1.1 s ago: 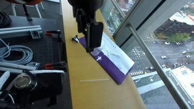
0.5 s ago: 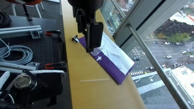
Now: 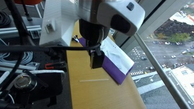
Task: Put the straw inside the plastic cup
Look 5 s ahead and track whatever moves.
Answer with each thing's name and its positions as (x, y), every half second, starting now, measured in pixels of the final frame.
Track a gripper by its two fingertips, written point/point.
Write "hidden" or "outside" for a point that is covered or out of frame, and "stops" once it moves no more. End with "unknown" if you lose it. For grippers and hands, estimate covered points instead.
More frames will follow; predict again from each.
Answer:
clear plastic straw: (94, 80) (94, 80) (94, 80) (94, 80) (94, 80) (94, 80) (93, 78) (89, 63) (85, 41) (85, 29) (90, 36)
gripper: (93, 66)/(88, 47) (100, 81)/(97, 65) (99, 89)/(97, 74) (99, 89)/(97, 75) (97, 85)/(96, 77) (96, 80)/(96, 80) (95, 81)/(95, 81) (89, 65)/(89, 65) (88, 34)/(88, 34) (90, 32)/(90, 32) (92, 37)/(92, 37)

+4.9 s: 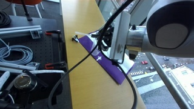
clear plastic straw: (90, 35) (93, 36) (92, 36) (93, 36) (93, 35) (95, 37) (96, 38) (98, 40) (98, 43) (99, 45) (101, 48)
gripper: (92, 37)/(92, 37) (94, 38)/(94, 37) (93, 37)/(93, 37) (93, 37)/(93, 36) (93, 37)/(93, 37) (94, 38)/(94, 38) (96, 40)/(96, 40) (98, 39)/(98, 39) (97, 42)/(101, 37) (97, 45)/(106, 33) (99, 37)/(104, 20)

